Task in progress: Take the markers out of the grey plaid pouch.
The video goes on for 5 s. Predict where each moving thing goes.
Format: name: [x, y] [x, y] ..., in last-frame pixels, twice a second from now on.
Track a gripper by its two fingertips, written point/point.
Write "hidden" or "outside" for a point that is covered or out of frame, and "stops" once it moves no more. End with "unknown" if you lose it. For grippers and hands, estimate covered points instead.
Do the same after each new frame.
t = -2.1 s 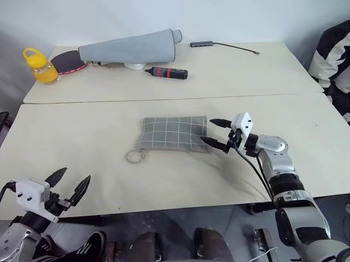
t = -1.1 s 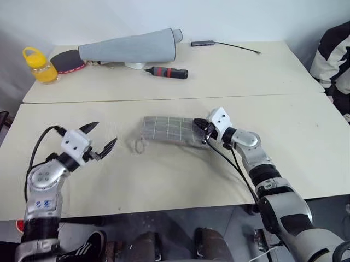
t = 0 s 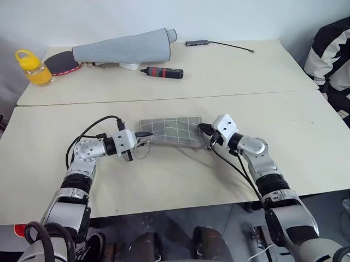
grey plaid pouch: [172, 132] [179, 128] [186, 126] [188, 128] [187, 127] [186, 128] [187, 128] [188, 128] [190, 127] [199, 135] [199, 135]
left gripper: [153, 134]/[151, 138] [157, 134]/[157, 139] [162, 134]/[163, 139] [165, 134]/[166, 140] [164, 128]/[169, 139] [159, 125]/[167, 140] [159, 129]/[163, 142] [161, 134]/[163, 137] [162, 130]/[164, 133] [174, 142]/[172, 147] [174, 143]/[172, 147]
right gripper: [199, 125]/[200, 128] [194, 125]/[193, 135] [189, 126]/[187, 141] [190, 125]/[189, 138] [191, 128]/[194, 134] [194, 128]/[197, 134] [195, 128]/[198, 133] [196, 126]/[197, 133] [207, 111]/[200, 127] [202, 148]/[198, 156] [193, 151]/[186, 159]

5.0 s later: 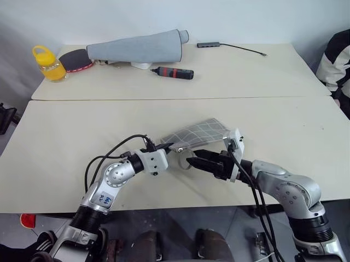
grey plaid pouch: [199, 135] [198, 135] [184, 134] [183, 136] [184, 135] [187, 135] [193, 137] [196, 140] [204, 138] [213, 135] [212, 135]
left gripper: [174, 143]/[172, 147] [174, 143]/[172, 147] [159, 140]/[156, 144] [155, 142]/[153, 146] [155, 141]/[154, 145] [161, 141]/[160, 145] [169, 142]/[168, 146] [172, 141]/[171, 146] [176, 142]/[176, 146] [180, 143]/[183, 146] [180, 144]/[182, 146]
right gripper: [193, 151]/[186, 159] [190, 153]/[188, 156] [223, 143]/[220, 145] [239, 141]/[237, 143] [225, 128]/[223, 132] [207, 126]/[206, 131] [193, 136]/[192, 140] [193, 135]/[190, 144] [197, 134]/[192, 143] [200, 132]/[195, 141] [203, 133]/[199, 141]

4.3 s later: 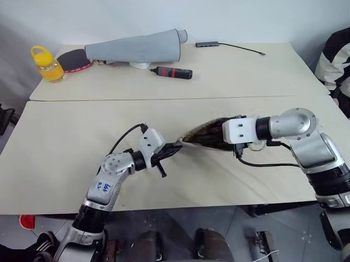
grey plaid pouch: [213, 135] [212, 135] [211, 135] [207, 132] [186, 123] [184, 122] [188, 122] [197, 123] [204, 128] [211, 133] [212, 134]
green highlighter: hidden hidden hidden [215, 133] [227, 96] [248, 123] [249, 132] [253, 133] [254, 133] [256, 134] hidden
black marker with red cap: hidden hidden hidden hidden [187, 124] [193, 124] [197, 123] hidden hidden hidden hidden
left gripper: [180, 143]/[183, 146] [180, 143]/[182, 146] [180, 144]/[182, 147] [177, 141]/[179, 144] [156, 135]/[159, 137] [154, 134]/[157, 135] [158, 133]/[161, 134] [168, 137]/[171, 138] [179, 143]/[182, 145] [189, 148]/[192, 151] [189, 152]/[192, 154]
right gripper: [200, 132]/[193, 140] [202, 133]/[197, 141] [204, 134]/[201, 142] [208, 130]/[206, 138] [227, 91]/[223, 104] [245, 121]/[245, 129] [250, 85]/[242, 103] [234, 85]/[226, 99] [216, 110]/[212, 119] [199, 134]/[198, 140] [195, 138]/[196, 145]

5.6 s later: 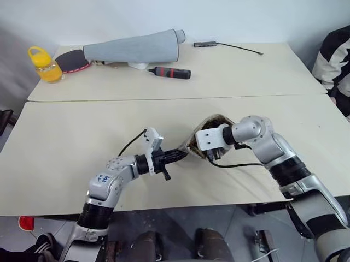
grey plaid pouch: [211, 137] [215, 135] [217, 135] [220, 133] [215, 134] [215, 135] [215, 137] [218, 136] [218, 136] [214, 136] [195, 129]
black marker with red cap: hidden hidden hidden hidden hidden hidden hidden [220, 140] [221, 141] [211, 132] [207, 136]
left gripper: [186, 150]/[188, 153] [186, 143]/[188, 146] [185, 140]/[187, 144] [188, 139]/[191, 143] [185, 135]/[188, 140] [184, 139]/[186, 143] [184, 142]/[187, 145] [182, 137]/[188, 144] [184, 139]/[186, 141] [178, 137]/[181, 139] [165, 133]/[171, 138]
right gripper: [193, 139]/[194, 147] [197, 135]/[196, 142] [197, 133]/[196, 139] [201, 131]/[200, 139] [203, 133]/[203, 140] [204, 134]/[203, 140] [206, 134]/[205, 140] [208, 135]/[207, 141] [210, 136]/[209, 141] [211, 127]/[211, 136] [210, 130]/[207, 142]

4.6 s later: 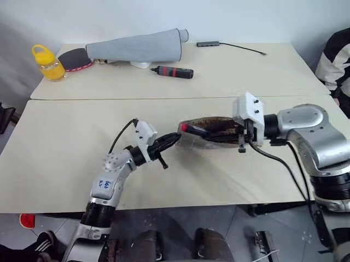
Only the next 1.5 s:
grey plaid pouch: [212, 133] [190, 128] [169, 124] [150, 121]
black marker with red cap: [203, 133] [208, 137] [214, 141] [217, 145]
left gripper: [179, 133]/[182, 135] [162, 133]/[168, 139] [145, 133]/[155, 143] [131, 135]/[144, 150]
right gripper: [206, 129]/[204, 138] [211, 130]/[208, 143] [217, 131]/[212, 148] [222, 127]/[214, 147]

